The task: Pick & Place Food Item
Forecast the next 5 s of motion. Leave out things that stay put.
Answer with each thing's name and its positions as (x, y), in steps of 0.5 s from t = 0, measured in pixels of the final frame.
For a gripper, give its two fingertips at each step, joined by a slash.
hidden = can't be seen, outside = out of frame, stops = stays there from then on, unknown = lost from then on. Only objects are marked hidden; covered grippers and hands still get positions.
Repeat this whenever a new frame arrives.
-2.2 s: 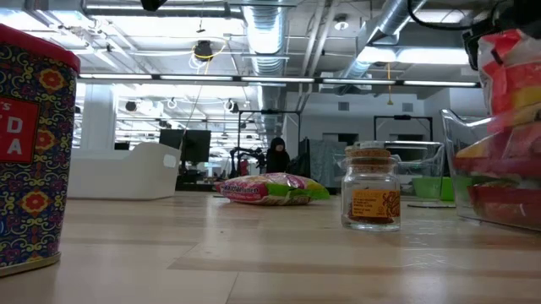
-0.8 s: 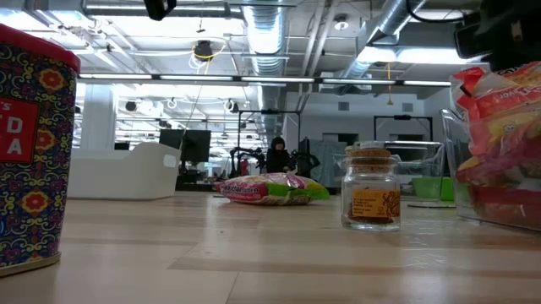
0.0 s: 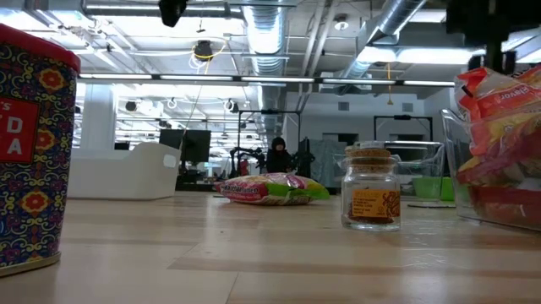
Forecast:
green and pink ramen packet: (272, 189) (272, 189) (272, 189) (272, 189) (271, 189) (276, 189) (291, 157) (305, 101) (318, 70) (321, 57) (318, 82)
robot's left gripper: outside (250, 98)/(265, 81) (247, 155)/(261, 145) (244, 181)/(259, 172) (244, 187)/(256, 181) (257, 178)/(258, 178) (283, 125)/(283, 125) (295, 68)/(295, 68) (312, 30)/(312, 29) (318, 18)/(318, 18) (318, 18)/(318, 18)
robot's right gripper: (444, 7)/(443, 22) outside outside outside outside outside outside outside/(384, 17) (352, 34)/(355, 60) (335, 41)/(339, 66) (344, 13)/(343, 43)

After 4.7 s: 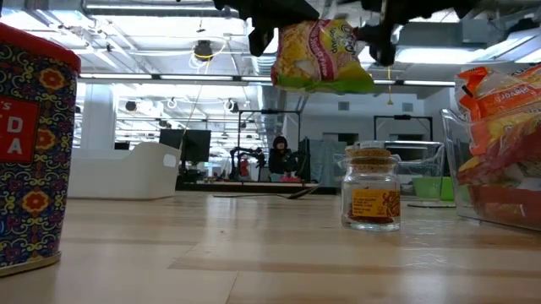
green and pink ramen packet: (320, 57) (317, 100) (311, 192) (311, 192) (311, 192) (311, 192) (311, 192) (311, 192) (332, 192) (359, 193) (362, 193)
orange ramen packet: (506, 111) (506, 111) (506, 111) (506, 111) (506, 111) (501, 109) (474, 115) (466, 117) (482, 115) (503, 112) (503, 112)
clear plastic bin with red ramen packets: (504, 169) (504, 169) (504, 169) (504, 169) (504, 169) (496, 168) (480, 167) (477, 166) (488, 167) (502, 168) (503, 168)
robot's left gripper: (317, 18)/(317, 18) (320, 14)/(320, 14) (318, 17)/(318, 17) (308, 30)/(308, 30) (205, 24)/(204, 19) (176, 26)/(172, 15) (174, 29)/(171, 19) (178, 26)/(175, 17) (184, 21)/(182, 11) stops
robot's right gripper: (338, 5)/(337, 36) (345, 10)/(343, 42) (347, 13)/(344, 45) (347, 12)/(344, 45) (361, 39)/(341, 57) (341, 129)/(311, 123) (324, 144)/(301, 135) (296, 120)/(290, 120) (307, 175)/(307, 175) (346, 178)/(346, 178) (328, 161)/(322, 158)

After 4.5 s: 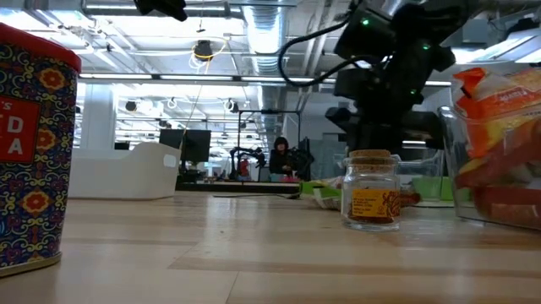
green and pink ramen packet: (359, 193) (362, 193) (364, 193) (366, 192) (361, 174) (358, 100) (436, 23) (499, 0) hidden hidden hidden
robot's left gripper: (186, 20)/(185, 10) (187, 21)/(187, 10) (187, 21)/(187, 10) (187, 21)/(187, 10) (187, 21)/(187, 11) (187, 21)/(187, 11) (187, 21)/(186, 11) (187, 19)/(186, 9) (191, 16)/(189, 6) (197, 12)/(196, 1) (197, 11)/(195, 1)
robot's right gripper: (346, 178)/(346, 178) (328, 161)/(322, 158) (309, 179)/(294, 172) (312, 198)/(304, 195) (308, 164)/(308, 164) (333, 44)/(333, 44) outside outside outside outside outside

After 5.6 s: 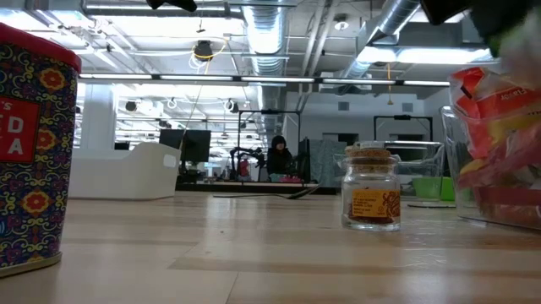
green and pink ramen packet: (536, 56) (533, 75) (531, 86) stops
robot's left gripper: (196, 10)/outside (197, 9)/outside outside (113, 1)/outside (51, 2)/outside outside outside outside outside outside (80, 97)/(76, 94)
robot's right gripper: (489, 38)/(491, 43) outside/(454, 20) outside outside outside outside outside outside outside outside outside

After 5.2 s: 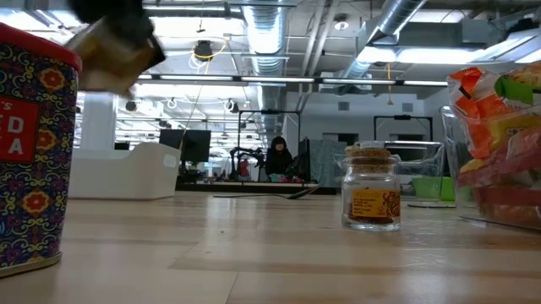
robot's left gripper: (147, 55)/(145, 52) outside outside outside outside outside outside outside outside outside outside

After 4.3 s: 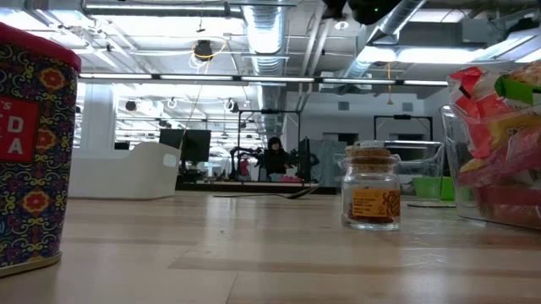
small brown and white food box: hidden hidden hidden hidden (305, 76) (350, 84) (379, 99) (388, 119) (394, 133) stops
robot's right gripper: outside outside outside outside (290, 38)/(290, 38) (357, 61)/(357, 61) (385, 82)/(385, 82) (390, 104)/(390, 104) (397, 123)/(397, 123) (395, 121)/(395, 121) (400, 120)/(400, 120)

